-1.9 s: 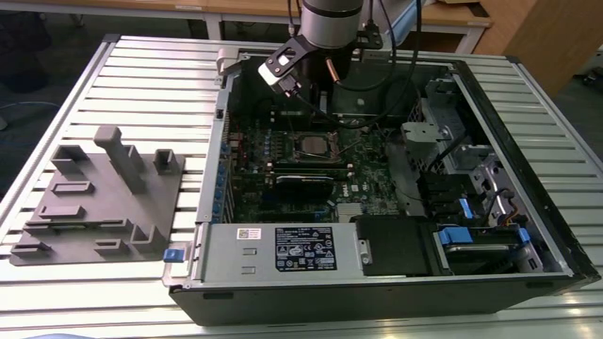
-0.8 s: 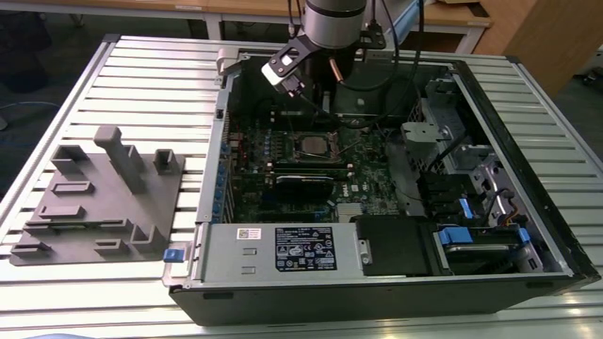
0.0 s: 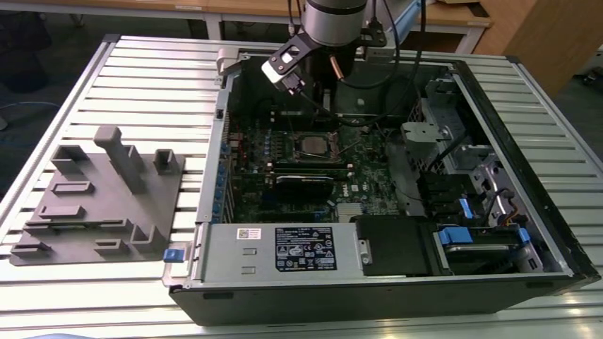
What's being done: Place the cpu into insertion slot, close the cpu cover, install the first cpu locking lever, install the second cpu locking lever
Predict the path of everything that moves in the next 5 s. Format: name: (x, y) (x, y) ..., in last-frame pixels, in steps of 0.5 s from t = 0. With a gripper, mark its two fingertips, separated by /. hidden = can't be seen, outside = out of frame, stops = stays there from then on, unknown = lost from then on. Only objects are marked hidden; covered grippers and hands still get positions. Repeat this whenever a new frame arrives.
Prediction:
gripper: (319, 127)/(319, 127) (320, 127)/(320, 127) (321, 127)/(321, 127) (322, 127)/(322, 127) (323, 127)/(323, 127) (323, 127)/(323, 126) (323, 126)/(323, 126) (325, 126)/(325, 126) (329, 126)/(329, 126) (333, 126)/(333, 126) (335, 126)/(335, 126)

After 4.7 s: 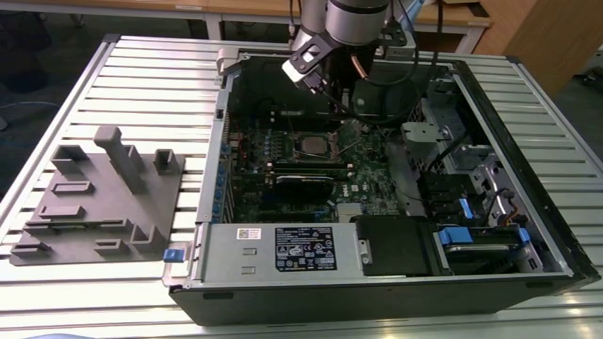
gripper: (335, 126)/(335, 126) (335, 126)/(335, 126) (335, 126)/(335, 126) (338, 127)/(338, 126) (343, 126)/(343, 126) (349, 127)/(349, 126) (355, 127)/(355, 126) (361, 127)/(361, 127) (370, 127)/(370, 127) (371, 129)/(371, 129) (371, 132)/(371, 132)

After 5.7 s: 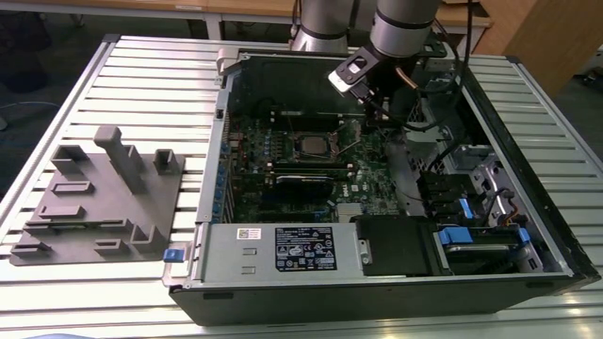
metal cpu socket cover: (349, 134) (344, 133) (337, 133) (325, 137) (314, 144) stops
gripper: (368, 132)/(368, 132) (362, 132)/(362, 132) (353, 132)/(353, 131) (343, 132)/(343, 131) (335, 132)/(335, 131) (334, 132)/(334, 131) (333, 132)/(333, 132) (331, 132)/(331, 132) (331, 132)/(331, 132) (331, 132)/(331, 132) (326, 132)/(326, 132)

